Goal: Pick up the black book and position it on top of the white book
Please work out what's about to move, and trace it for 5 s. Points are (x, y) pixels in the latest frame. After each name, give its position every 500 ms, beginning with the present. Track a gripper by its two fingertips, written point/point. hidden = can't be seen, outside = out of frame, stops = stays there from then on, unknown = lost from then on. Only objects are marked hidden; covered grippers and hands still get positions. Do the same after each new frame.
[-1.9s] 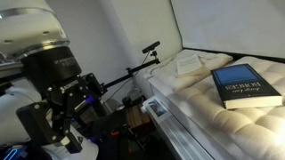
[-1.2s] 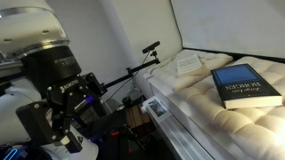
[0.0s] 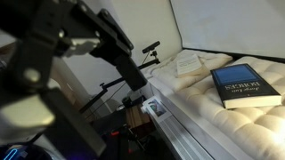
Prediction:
gripper: (96, 154)/(139, 90) outside outside outside outside outside outside outside outside outside/(195, 6) (209, 3)/(185, 19)

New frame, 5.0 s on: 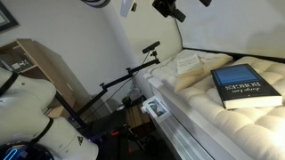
gripper: (209, 3)/(185, 19) (201, 18)/(181, 27) (201, 17)/(182, 27) (202, 18)/(182, 27) (214, 22)/(191, 26) (238, 37)/(207, 30) (259, 67)/(222, 45) (260, 73)/(223, 49) (260, 74)/(222, 50) (255, 99)/(223, 72) (263, 124)/(231, 94)

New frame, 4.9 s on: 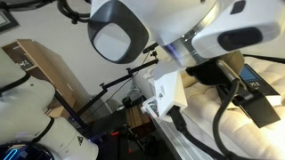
gripper: (261, 122)/(230, 92) (272, 134)/(238, 103) (276, 127)/(241, 100) (278, 123)/(243, 100) (277, 114)/(243, 93) (276, 114)/(241, 92) (260, 111)/(228, 91) (258, 113)/(227, 93) (256, 113)/(226, 93) (256, 114)/(226, 94) (258, 128)/(230, 104)

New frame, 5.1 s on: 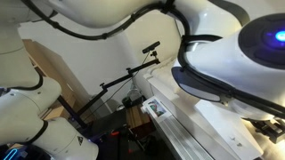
gripper: (258, 129)/(231, 106) (263, 132)/(236, 110) (263, 124)/(235, 104) (260, 118)/(232, 101) (265, 114)/(235, 97) outside/(252, 109) (272, 125)/(241, 103) (259, 112)/(232, 95) stops

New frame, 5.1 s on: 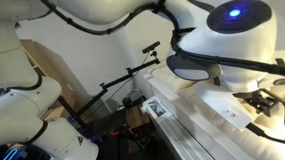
black book with blue cover panel: (244, 85) (243, 83) (242, 79) (240, 78) (240, 79) (240, 78) hidden hidden hidden hidden hidden
gripper: (258, 111)/(230, 94) (261, 110)/(232, 92) (260, 105)/(232, 88) (251, 102)/(225, 87) (248, 105)/(224, 90) (245, 102)/(221, 88) (239, 100)/(217, 85) (243, 101)/(221, 85) (245, 101)/(224, 85) (244, 103)/(227, 85) (243, 103)/(226, 85)

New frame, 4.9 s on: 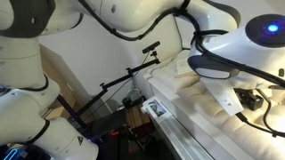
gripper: (243, 103)/(226, 85) (243, 101)/(231, 88) (244, 98)/(239, 93) (245, 92)/(244, 91) (250, 100)/(236, 90) (250, 103)/(228, 88) (255, 102)/(230, 87) (251, 104)/(223, 88) (241, 110)/(217, 95) (238, 103)/(215, 90) (222, 93)/(202, 83)

